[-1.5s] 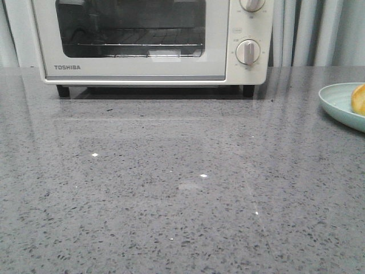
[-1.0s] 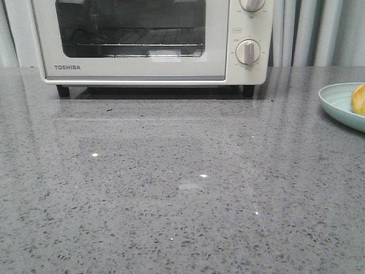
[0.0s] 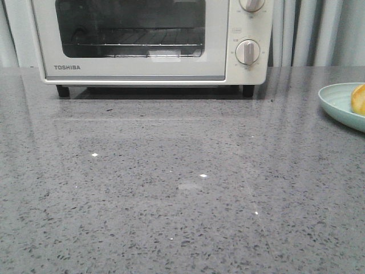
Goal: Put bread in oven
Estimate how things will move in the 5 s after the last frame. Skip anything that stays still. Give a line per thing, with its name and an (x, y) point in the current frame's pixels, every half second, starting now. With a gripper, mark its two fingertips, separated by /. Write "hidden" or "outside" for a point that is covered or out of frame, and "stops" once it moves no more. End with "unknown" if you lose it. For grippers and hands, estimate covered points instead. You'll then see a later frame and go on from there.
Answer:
oven door with glass window: (132, 38) (132, 38) (132, 38) (132, 38) (132, 38) (132, 38) (132, 38) (132, 38) (132, 38) (129, 52) (123, 102)

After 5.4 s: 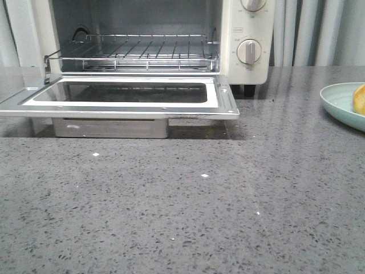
golden croissant bread: (360, 99) (360, 99) (360, 99) (360, 99) (360, 99) (362, 98) (347, 53) (332, 7) (252, 9) (186, 16) (146, 25)

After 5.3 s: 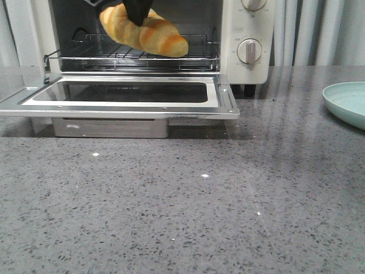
golden croissant bread: (143, 32) (145, 34) (147, 37) stops
right gripper: (139, 26)/(147, 19) (126, 22)/(154, 13) (114, 18)/(161, 7) (87, 15)/(146, 1) outside outside outside outside outside outside outside

